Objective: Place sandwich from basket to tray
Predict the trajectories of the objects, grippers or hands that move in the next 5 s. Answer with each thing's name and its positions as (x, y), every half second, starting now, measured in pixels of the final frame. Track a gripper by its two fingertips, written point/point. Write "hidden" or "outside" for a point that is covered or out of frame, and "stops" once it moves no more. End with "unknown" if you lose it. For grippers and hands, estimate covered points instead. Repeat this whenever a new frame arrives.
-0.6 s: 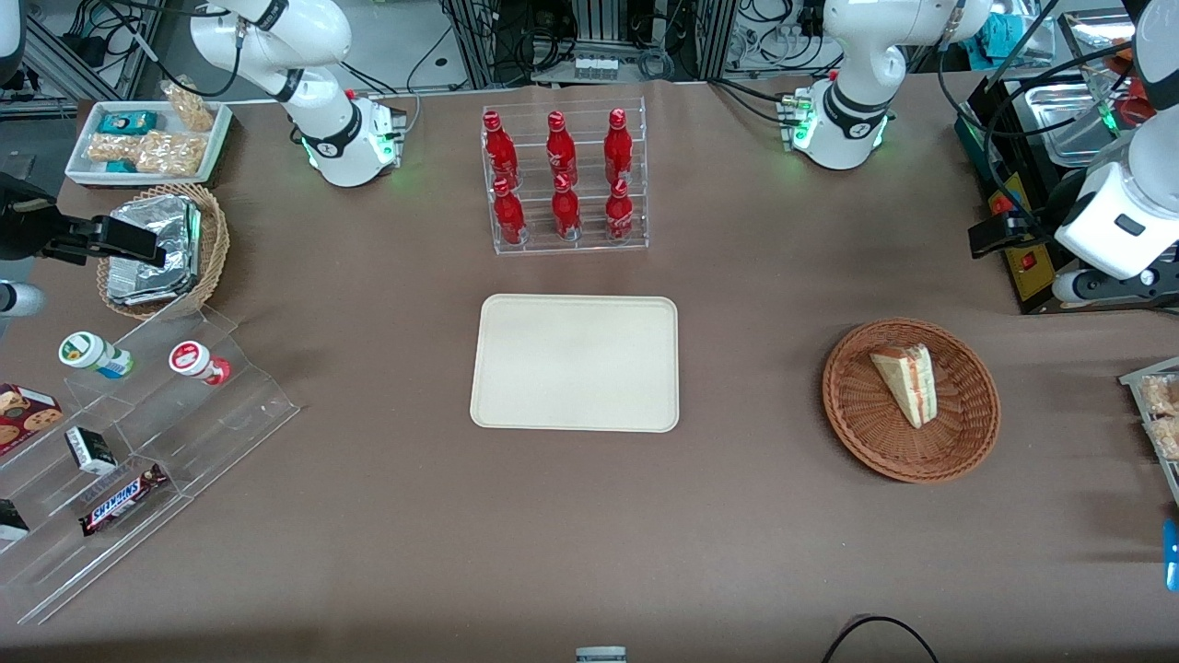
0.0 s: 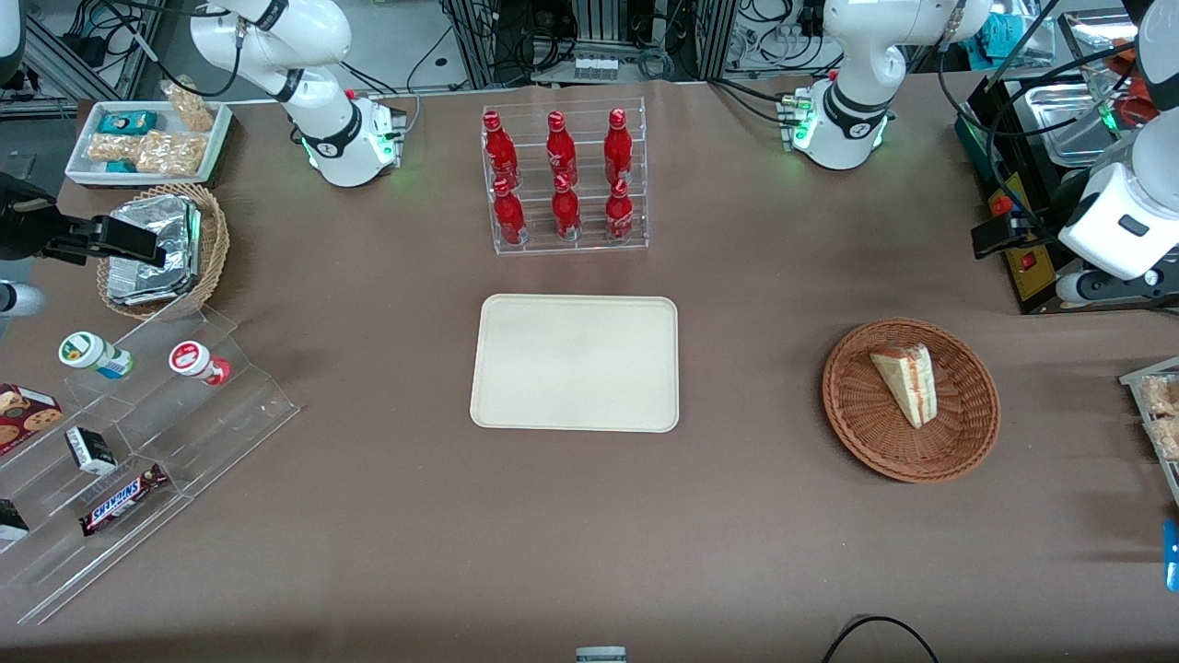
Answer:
wrapped triangular sandwich: (908, 383) (908, 383) (908, 383) (908, 383) (908, 383) (908, 382) (907, 380) (866, 371) (796, 357) (711, 346) (629, 336)
gripper: (979, 251)/(1055, 241) (958, 266)/(1027, 251) (918, 338)/(971, 324) (903, 350)/(953, 336) (889, 373)/(935, 359) (888, 371)/(920, 361) (899, 368)/(909, 365) (884, 344)/(892, 342) (789, 320)/(798, 318) (716, 311)/(725, 310) (624, 301)/(633, 301)

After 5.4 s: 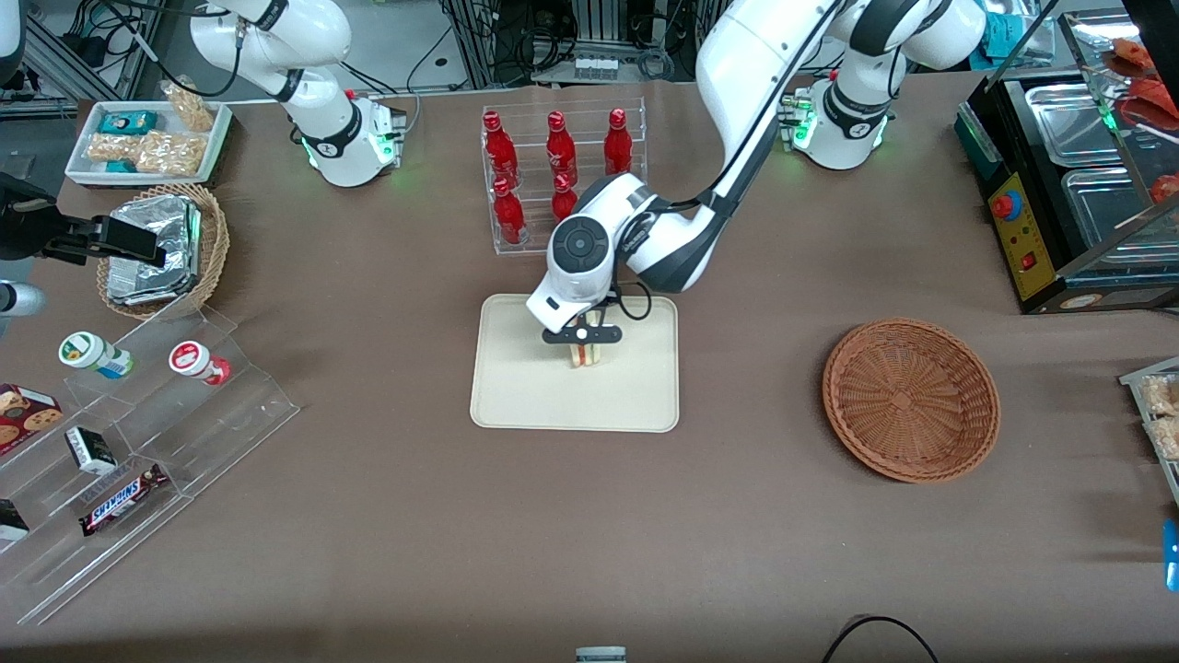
gripper: (577, 308)/(587, 308) (568, 315)/(592, 314) (556, 318)/(603, 313) (638, 304)/(695, 291) (886, 249)/(955, 236) (1010, 217)/(1083, 206) (1002, 219)/(1075, 208) (998, 218)/(1070, 204) (982, 224)/(1052, 207) (975, 234)/(1041, 218) (973, 236)/(1043, 220)

